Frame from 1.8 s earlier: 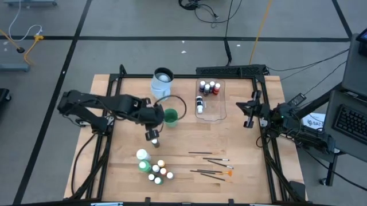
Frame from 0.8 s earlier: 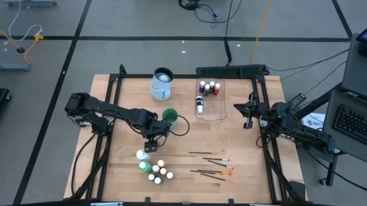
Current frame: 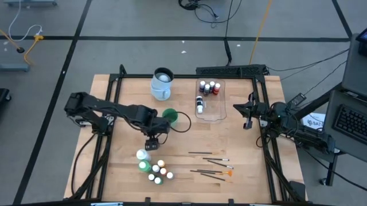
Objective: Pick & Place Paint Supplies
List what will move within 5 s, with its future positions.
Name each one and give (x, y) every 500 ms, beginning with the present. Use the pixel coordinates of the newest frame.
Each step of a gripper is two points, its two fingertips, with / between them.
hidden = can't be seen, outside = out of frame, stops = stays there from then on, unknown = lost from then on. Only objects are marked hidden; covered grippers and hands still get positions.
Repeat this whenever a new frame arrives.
dark brown paint bottle: hidden hidden hidden hidden hidden hidden hidden (171, 131) (195, 106) hidden hidden
robot's left gripper: (154, 131)/(154, 142) (154, 134)/(154, 145) (154, 135)/(154, 146) (155, 133)/(154, 144) (155, 132)/(154, 143) (156, 132)/(156, 141) (156, 136)/(155, 140) (163, 130)/(162, 135) (191, 87)/(192, 91) (207, 88)/(207, 92) (206, 92)/(206, 95)

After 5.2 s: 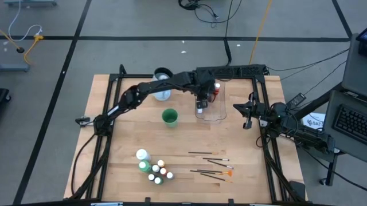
robot's left gripper: (206, 92)/(206, 96) (205, 93)/(205, 96) (205, 91)/(205, 95) (210, 92)/(210, 96) (199, 90)/(199, 94) (199, 86)/(198, 90) (201, 88)/(200, 92) (198, 86)/(197, 90) stops

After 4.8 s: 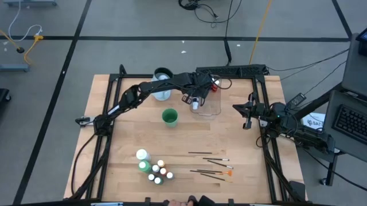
robot's left gripper: (196, 85)/(194, 89) (197, 84)/(195, 88) (200, 79)/(197, 85) (199, 77)/(197, 82) (177, 80)/(177, 80) (154, 98)/(154, 98) (152, 104)/(152, 104) stops
robot's right gripper: (233, 107)/(233, 107) (233, 107)/(233, 107) (232, 107)/(232, 107) (232, 108)/(232, 107) (232, 108)/(232, 108) (229, 103)/(229, 103) (200, 89)/(201, 87) (192, 76)/(194, 70) (192, 83)/(193, 79) (191, 86)/(192, 80) (192, 82)/(194, 77)

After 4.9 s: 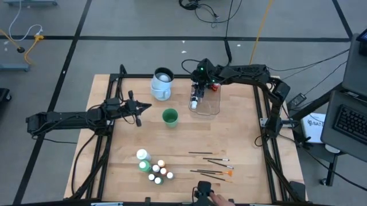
dark brown paint bottle: hidden hidden hidden hidden hidden hidden hidden hidden (206, 98) (199, 112) (196, 117)
robot's left gripper: (152, 104)/(152, 105) (152, 105)/(152, 105) (152, 105)/(152, 106) (152, 105)/(152, 105) (152, 105)/(152, 106) (152, 106)/(152, 107) (152, 106)/(152, 107) (153, 109)/(153, 110) (155, 111)/(155, 111) (185, 108)/(186, 117) (199, 109)/(198, 121)
robot's right gripper: (192, 83)/(193, 78) (193, 84)/(195, 79) (194, 86)/(197, 80) (203, 93)/(206, 87) (206, 95)/(208, 89) (204, 96)/(206, 91) (203, 91)/(204, 88) (201, 85)/(202, 82) (205, 102)/(205, 98) (196, 118)/(196, 114) (196, 120)/(195, 116)

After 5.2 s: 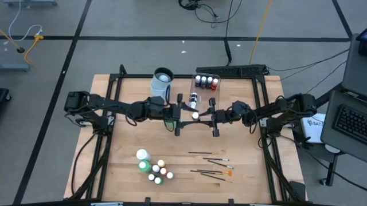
dark brown paint bottle: (196, 117) (196, 118) (195, 102) (205, 85) (202, 85) (202, 89) (202, 90) (202, 93) (209, 97) stops
robot's left gripper: (199, 111)/(198, 121) (198, 114)/(198, 118) (197, 98)/(198, 102) (207, 80)/(209, 83) (203, 80)/(205, 83) (204, 84)/(206, 87) (203, 85)/(206, 88) (204, 87)/(208, 91) (205, 85)/(208, 90) (202, 87)/(203, 87) (199, 87)/(199, 87)
robot's right gripper: (196, 119)/(195, 116) (195, 120)/(195, 116) (211, 115)/(213, 105) (216, 123)/(216, 115) stops

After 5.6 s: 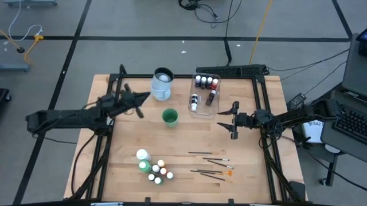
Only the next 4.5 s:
robot's left gripper: (150, 93)/(150, 93) (149, 102)/(149, 102) (149, 102)/(149, 102) (149, 101)/(149, 102) (149, 102)/(149, 103) stops
robot's right gripper: (218, 123)/(219, 115) (218, 121)/(219, 113) (218, 122)/(219, 114) (218, 122)/(219, 114) (215, 122)/(217, 115) (213, 139)/(213, 133) (219, 161)/(219, 157) (226, 179)/(227, 173) (227, 179)/(229, 173) (229, 178)/(230, 173)

